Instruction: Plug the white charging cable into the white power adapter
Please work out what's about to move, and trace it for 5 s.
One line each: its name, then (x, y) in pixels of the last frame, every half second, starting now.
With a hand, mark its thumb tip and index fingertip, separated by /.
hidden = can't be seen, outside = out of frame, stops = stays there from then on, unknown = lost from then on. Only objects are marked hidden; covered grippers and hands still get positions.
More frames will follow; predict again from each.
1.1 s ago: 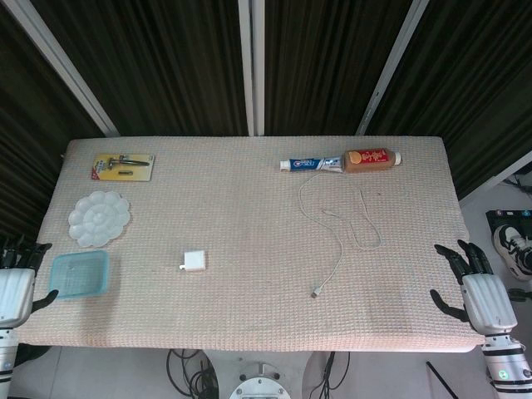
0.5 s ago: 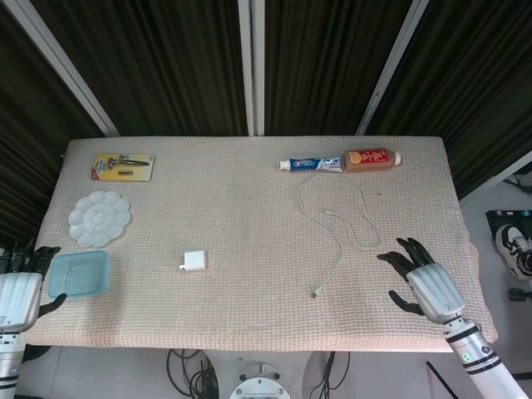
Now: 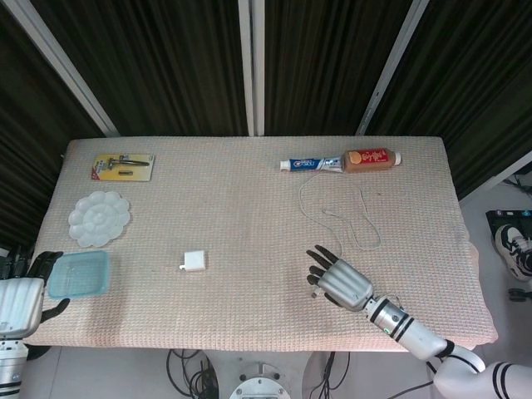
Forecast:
white power adapter: (194, 261) (194, 261) (194, 261) (194, 261) (194, 261) (194, 261) (194, 261) (194, 261) (194, 260) (211, 245) (225, 232)
white charging cable: (338, 225) (338, 225) (338, 225) (338, 225) (340, 220) (343, 214) (346, 212) (348, 213) (349, 214) (346, 212) (336, 209)
left robot hand: (69, 299)/(63, 253) (72, 300)/(65, 254) (72, 300)/(66, 254) (73, 299)/(67, 253) (102, 287)/(107, 242) (155, 277)/(165, 239) (186, 276)/(190, 244) (195, 274)/(193, 245) (197, 270)/(194, 246) (214, 256)/(209, 231) (229, 244)/(223, 216)
right robot hand: (323, 293)/(310, 282) (321, 293)/(311, 284) (320, 293)/(312, 285) (320, 292)/(312, 284) (329, 274)/(323, 265) (347, 255)/(343, 246) (360, 250)/(357, 241) (366, 251)/(363, 243) (368, 252)/(365, 244) (351, 249)/(348, 241) (298, 234)/(295, 224)

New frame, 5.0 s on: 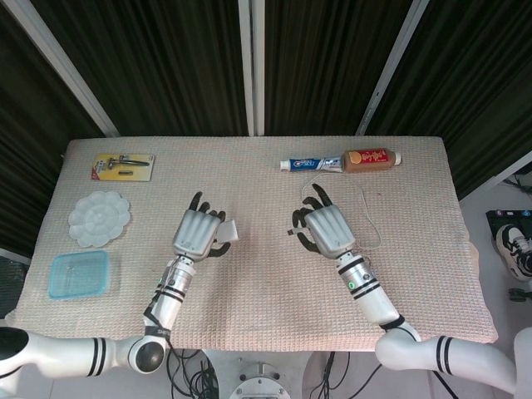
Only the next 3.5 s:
white charging cable: (336, 209) (325, 209) (321, 209) (319, 209) (318, 209) stops
left robot hand: (229, 244)/(223, 216) (228, 239)/(220, 211) (231, 238)/(224, 210) (232, 238)/(226, 210) (233, 238)/(227, 210) (234, 238)/(228, 210) (231, 239)/(224, 211) (217, 252)/(215, 219)
right robot hand: (298, 234)/(295, 224) (263, 226)/(260, 218) (253, 225)/(250, 216) (249, 226)/(245, 218) (247, 227)/(244, 219) (246, 228)/(243, 220) (256, 237)/(248, 203) (296, 240)/(288, 188)

